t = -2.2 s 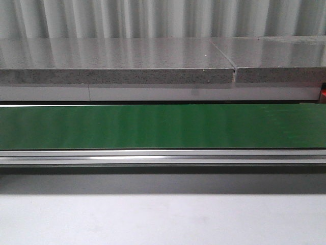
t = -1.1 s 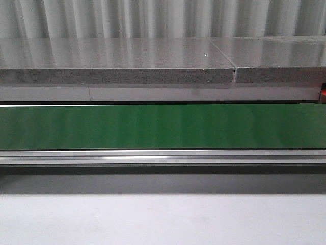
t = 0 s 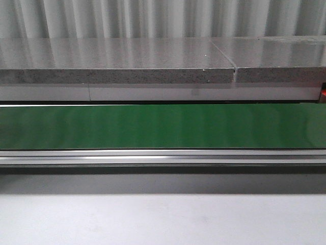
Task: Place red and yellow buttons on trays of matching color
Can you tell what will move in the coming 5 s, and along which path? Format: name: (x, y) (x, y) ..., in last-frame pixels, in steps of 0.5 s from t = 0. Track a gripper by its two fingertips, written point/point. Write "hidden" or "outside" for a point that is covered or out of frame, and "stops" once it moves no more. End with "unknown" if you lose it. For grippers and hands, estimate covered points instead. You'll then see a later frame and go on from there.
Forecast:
yellow push button: hidden hidden hidden (5, 109) (17, 105) (34, 105) (53, 105) (71, 105) (90, 104) (108, 104) (127, 104)

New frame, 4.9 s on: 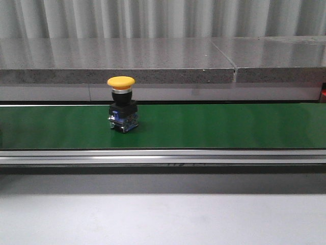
yellow push button: (123, 104) (142, 104) (161, 104) (179, 104) (197, 104) (216, 104) (235, 103) (255, 103) (274, 103) (293, 102) (300, 102)
red push button: hidden (2, 106) (14, 104) (30, 104) (47, 104) (66, 103) (84, 103) (102, 103) (120, 103) (139, 103) (157, 103)
black robot gripper: outside outside outside outside outside outside outside outside (282, 54)/(325, 48) (281, 95)/(319, 88) (297, 101)/(313, 94)

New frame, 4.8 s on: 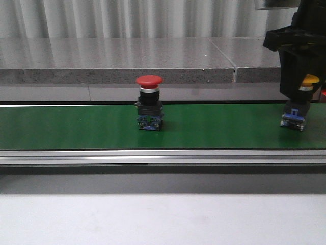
red push button: (149, 103) (168, 103) (187, 102) (207, 102) (226, 102) (245, 102) (265, 101) (285, 101) (304, 101) (314, 100) (322, 100)
black robot gripper: (297, 101)/(313, 94) outside outside outside outside outside outside outside (323, 75)/(325, 70) (320, 90)/(325, 85) (317, 102)/(325, 97)

